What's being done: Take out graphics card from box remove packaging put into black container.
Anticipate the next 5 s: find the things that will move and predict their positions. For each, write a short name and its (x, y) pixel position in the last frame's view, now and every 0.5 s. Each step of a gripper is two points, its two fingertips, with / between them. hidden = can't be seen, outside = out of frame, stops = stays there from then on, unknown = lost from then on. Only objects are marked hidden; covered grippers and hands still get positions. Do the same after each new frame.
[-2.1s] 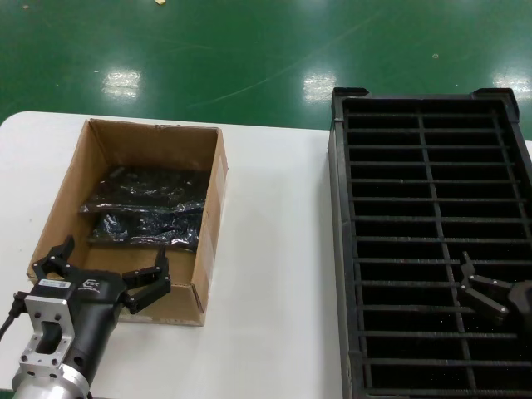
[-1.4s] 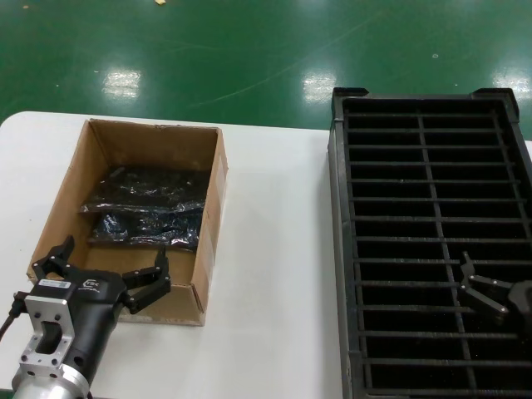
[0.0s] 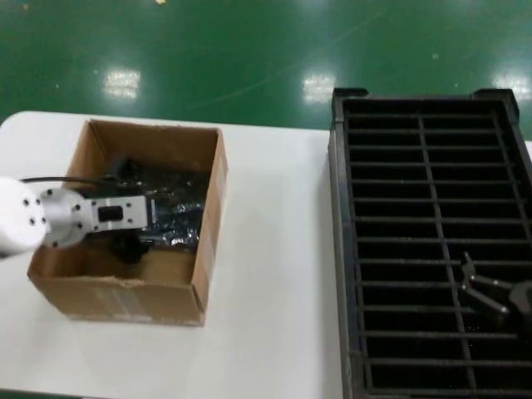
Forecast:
graphics card: (151, 188) (151, 188) (151, 188) (153, 189) (152, 180) (157, 175) (175, 192) (193, 208) (193, 210) stops
translucent anti-static bag: (150, 190) (150, 190) (150, 190) (152, 191) (153, 180) (161, 172) (181, 189) (201, 206) (200, 208) stops
robot's left gripper: (146, 164)/(153, 235) (144, 166)/(145, 229) (147, 183)/(149, 224) (149, 189)/(149, 204) (139, 162)/(139, 168) (111, 102)/(112, 106) (120, 112)/(122, 117) (167, 173)/(168, 179) stops
robot's right gripper: (466, 257)/outside (466, 257)/outside (466, 257)/outside (466, 257)/outside (466, 257)/outside (466, 257)/outside (466, 257)/outside (466, 257)/outside (449, 233)/outside (365, 210)/(441, 186) (300, 216)/(349, 189)

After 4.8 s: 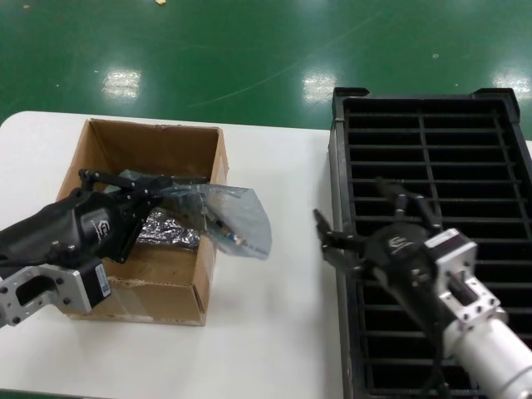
graphics card: (193, 213) (193, 213) (192, 213) (191, 212) (192, 212) (193, 213) (192, 210) (191, 210) (188, 211) (187, 211) (224, 207)
translucent anti-static bag: (198, 210) (198, 211) (194, 211) (187, 211) (191, 210) (198, 210) (196, 208) (192, 209) (186, 209) (181, 206) (184, 198)
robot's right gripper: (320, 218)/(380, 188) (286, 213)/(316, 195) (264, 225)/(275, 216) (237, 230)/(240, 226) (276, 209)/(280, 205) (281, 241)/(284, 237) (247, 234)/(250, 230) (226, 225)/(231, 220) (209, 234)/(222, 218) (195, 222)/(209, 207) (210, 211)/(218, 203)

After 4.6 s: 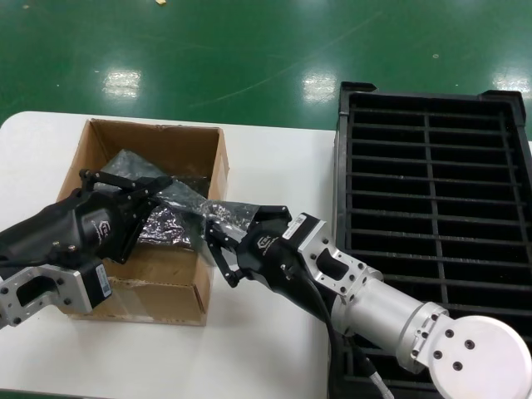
graphics card: (186, 211) (233, 206) (280, 200) (327, 195) (380, 207) (396, 217) (412, 254) (421, 286) (429, 298) (437, 298) (433, 301)
translucent anti-static bag: (180, 205) (185, 196) (190, 186) (194, 176) stops
robot's right gripper: (196, 219)/(208, 207) (214, 212)/(222, 204) (260, 225)/(268, 216) (364, 223)/(371, 213) (419, 230)/(426, 220) (418, 233)/(423, 222) (448, 273)/(450, 261) (448, 309)/(448, 297) (448, 303)/(448, 292) (455, 300)/(456, 289) (453, 309)/(454, 298)

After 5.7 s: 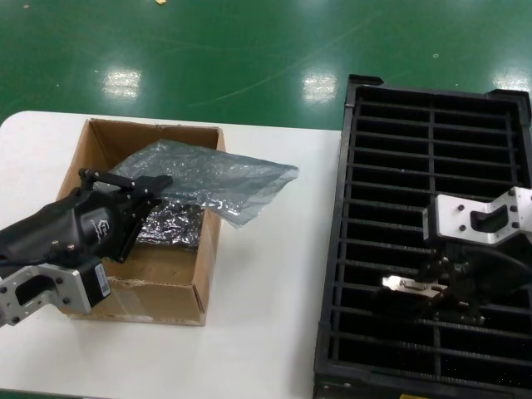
graphics card: (418, 299) (401, 303) stops
translucent anti-static bag: (198, 179) (198, 179) (198, 179) (198, 179) (214, 169) (251, 162) (270, 190) (271, 232) (271, 254) (270, 261) (269, 268)
robot's left gripper: (167, 174)/(168, 179) (167, 174)/(168, 179) (167, 174)/(168, 179) (167, 174)/(168, 179) (169, 174)/(171, 179) (231, 147)/(235, 151) (258, 216)/(261, 217) (255, 218)/(265, 220) (230, 153)/(261, 161) (103, 45)/(168, 94) (75, 46)/(156, 116)
robot's right gripper: (422, 314)/(422, 296) (421, 314)/(420, 276) (439, 290)/(450, 220) (423, 286)/(472, 214) (428, 265)/(482, 213) (428, 265)/(482, 213) (428, 265)/(482, 213) (428, 265)/(482, 213) (428, 265)/(482, 213) (428, 265)/(482, 213) (421, 255)/(479, 207)

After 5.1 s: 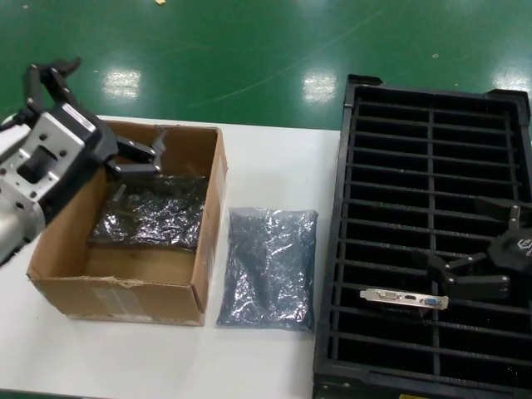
robot's left gripper: (81, 53)/(164, 123) (105, 88)/(190, 149) (107, 123)/(195, 170) (93, 167)/(184, 197) (73, 223)/(164, 235) (70, 234)/(160, 243) stops
robot's right gripper: (419, 252)/(479, 204) (415, 237)/(484, 198) (422, 231)/(499, 201) (437, 236)/(520, 216) (457, 252)/outside (461, 256)/outside stops

